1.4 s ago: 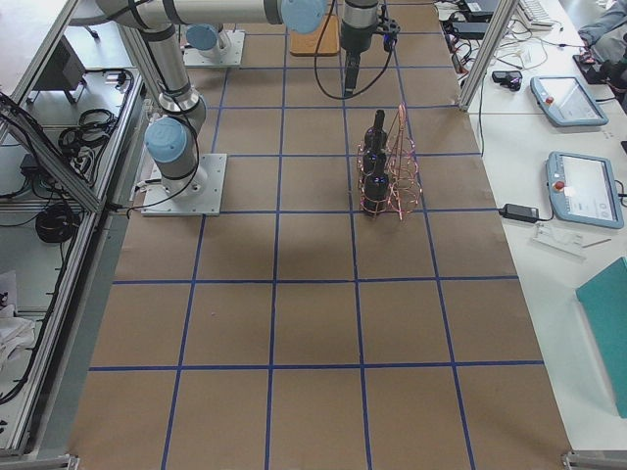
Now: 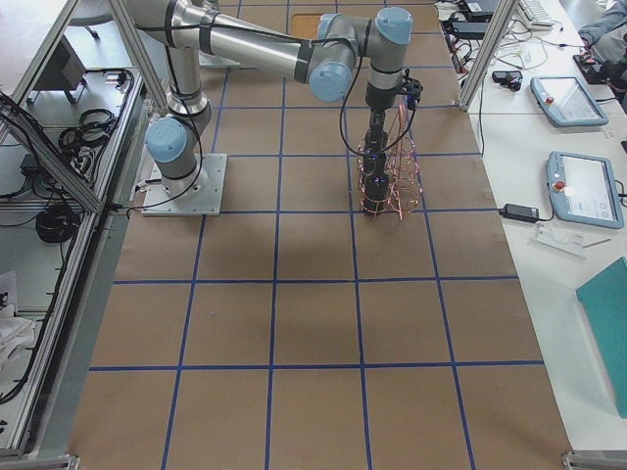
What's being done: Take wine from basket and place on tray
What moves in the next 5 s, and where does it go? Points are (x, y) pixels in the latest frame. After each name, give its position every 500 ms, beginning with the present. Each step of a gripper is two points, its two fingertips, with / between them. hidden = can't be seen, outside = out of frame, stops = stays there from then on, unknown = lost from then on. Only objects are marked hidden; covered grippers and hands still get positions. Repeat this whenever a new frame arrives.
dark wine bottle: (375, 164) (375, 164) (375, 164) (375, 164) (374, 152) (373, 139) (362, 121) (338, 94) (324, 71) (314, 57) (309, 60)
robot's right gripper: (374, 127)/(372, 147) (378, 129)/(377, 148) (377, 134)/(377, 152) (376, 140)/(376, 150) (376, 140)/(377, 147) (381, 116)/(381, 124) (364, 82)/(364, 90) (339, 54)/(338, 61) (325, 29)/(322, 35) (312, 25)/(309, 30) (306, 34)/(303, 38)

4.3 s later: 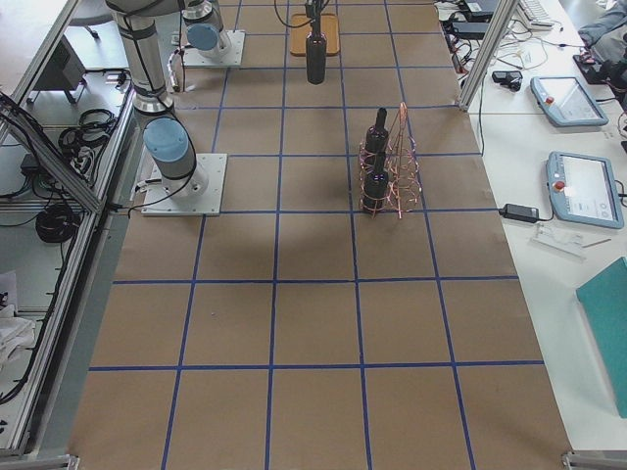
dark wine bottle: (315, 56) (311, 59) (306, 62) (304, 65) stops
robot's left gripper: outside outside outside outside outside outside outside outside/(317, 2) (306, 10)/(305, 22) (305, 29)/(303, 41) (304, 39)/(303, 50)
robot's right gripper: (317, 24)/(314, 29) (307, 31)/(304, 36) (305, 35)/(302, 40) (304, 38)/(301, 43) (306, 36)/(300, 45) (321, 22)/(314, 37) (338, 36)/(337, 53) (336, 39)/(336, 57) (337, 48)/(340, 66) (344, 47)/(348, 65) (344, 49)/(348, 67)

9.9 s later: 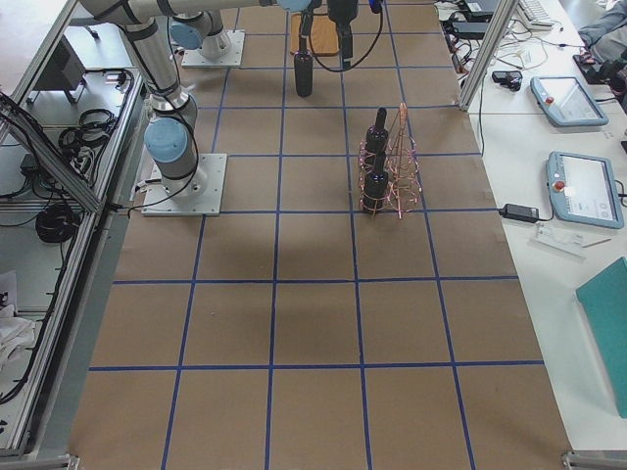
dark wine bottle: (304, 70) (304, 70) (304, 70) (307, 60) (312, 40) (318, 20) (320, 10) (317, 14) stops
robot's left gripper: (303, 32)/(303, 44) (301, 36)/(301, 45) (301, 38)/(301, 45) (301, 40)/(301, 44) (308, 18)/(309, 22) outside outside outside outside outside outside

